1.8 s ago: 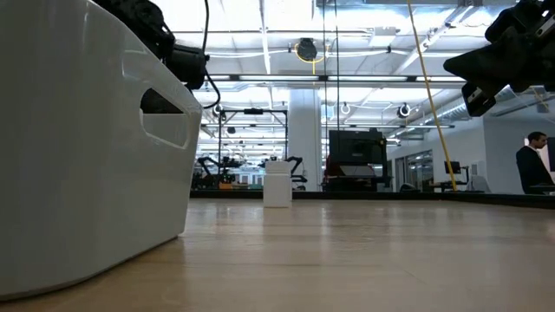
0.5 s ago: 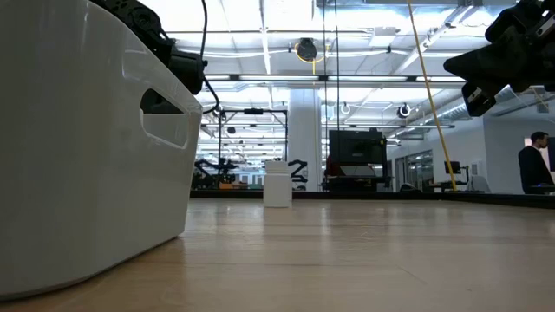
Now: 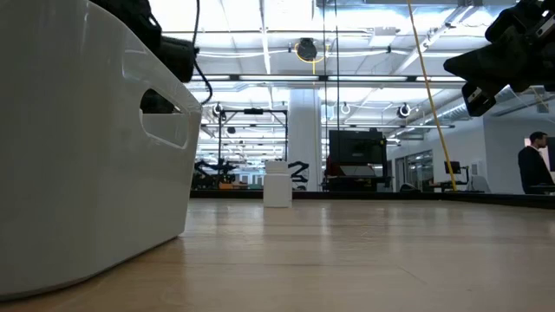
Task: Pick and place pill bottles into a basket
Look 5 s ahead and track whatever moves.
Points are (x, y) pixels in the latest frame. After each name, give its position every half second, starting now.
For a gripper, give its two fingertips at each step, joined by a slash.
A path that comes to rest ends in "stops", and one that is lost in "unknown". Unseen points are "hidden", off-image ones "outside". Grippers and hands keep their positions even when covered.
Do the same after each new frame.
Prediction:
white pill bottle: hidden hidden (127, 19) (127, 5) hidden hidden hidden hidden hidden hidden hidden
robot's left gripper: (120, 153)/(132, 150) (100, 95)/(114, 85) (112, 24)/(125, 9) outside outside outside (16, 75)/(56, 68) (61, 111)/(98, 110) (58, 108)/(85, 106) (68, 43)/(96, 33) outside

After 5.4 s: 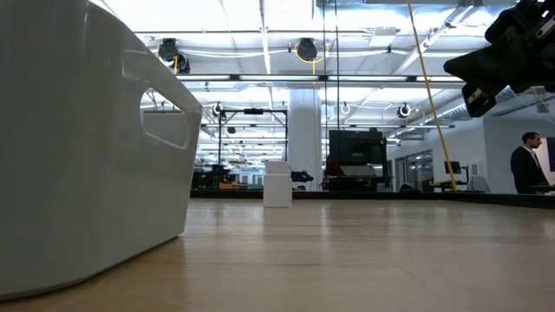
white pill bottle: (277, 184) (277, 184) (277, 184) (277, 184) (277, 184) (277, 184) (277, 184) (278, 184) (273, 178) (258, 154) (213, 71)
robot's left gripper: outside (242, 29)/(258, 6) (271, 95)/(296, 72) (272, 136)/(299, 124) (268, 154)/(296, 146) (269, 160)/(297, 153) (264, 172)/(291, 167) (269, 174)/(291, 170) (273, 173)/(288, 170) (253, 151)/(265, 147) (214, 60)/(225, 48)

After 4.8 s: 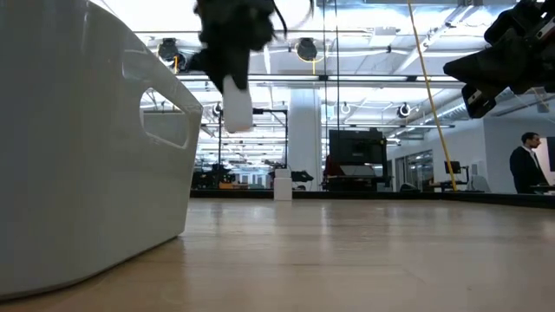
white pill bottle: (237, 103) (177, 22) hidden hidden hidden hidden hidden hidden hidden hidden hidden
robot's left gripper: (234, 99)/(244, 91) (181, 12)/outside outside outside outside outside outside outside/(8, 102) outside/(18, 90) outside outside

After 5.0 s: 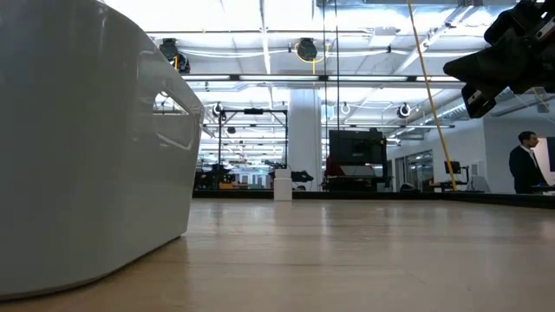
white pill bottle: (283, 185) (283, 185) (283, 185) (283, 185) (283, 185) (283, 185) (283, 185) (283, 185) (283, 185) (285, 177) (275, 134)
robot's left gripper: outside outside outside (273, 10)/outside (281, 97)/(298, 81) (276, 151)/(297, 144) (276, 161)/(297, 155) (274, 171)/(296, 166) (278, 169)/(295, 166) (282, 168)/(292, 166) (274, 126)/(284, 122)

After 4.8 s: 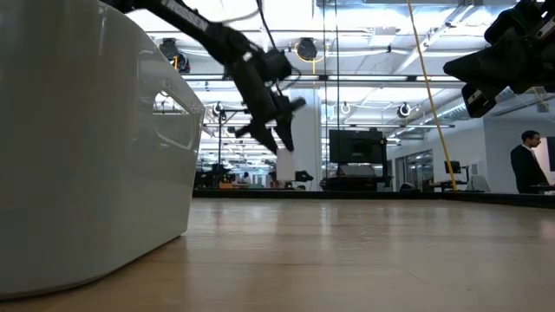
white pill bottle: (285, 165) (259, 88) hidden hidden hidden hidden hidden hidden hidden hidden hidden
robot's left gripper: (282, 152)/(292, 148) (257, 79)/(266, 71) (208, 10)/outside outside outside outside outside outside outside outside outside

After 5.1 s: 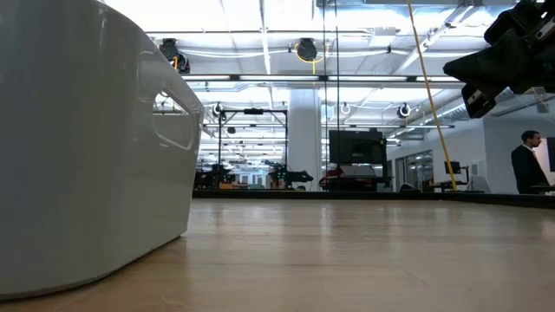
robot's left gripper: outside outside (285, 72)/(285, 72) (195, 57)/(195, 57) (145, 54)/(145, 53) (133, 56)/(133, 56) (130, 72)/(130, 71) (131, 68)/(130, 67) stops

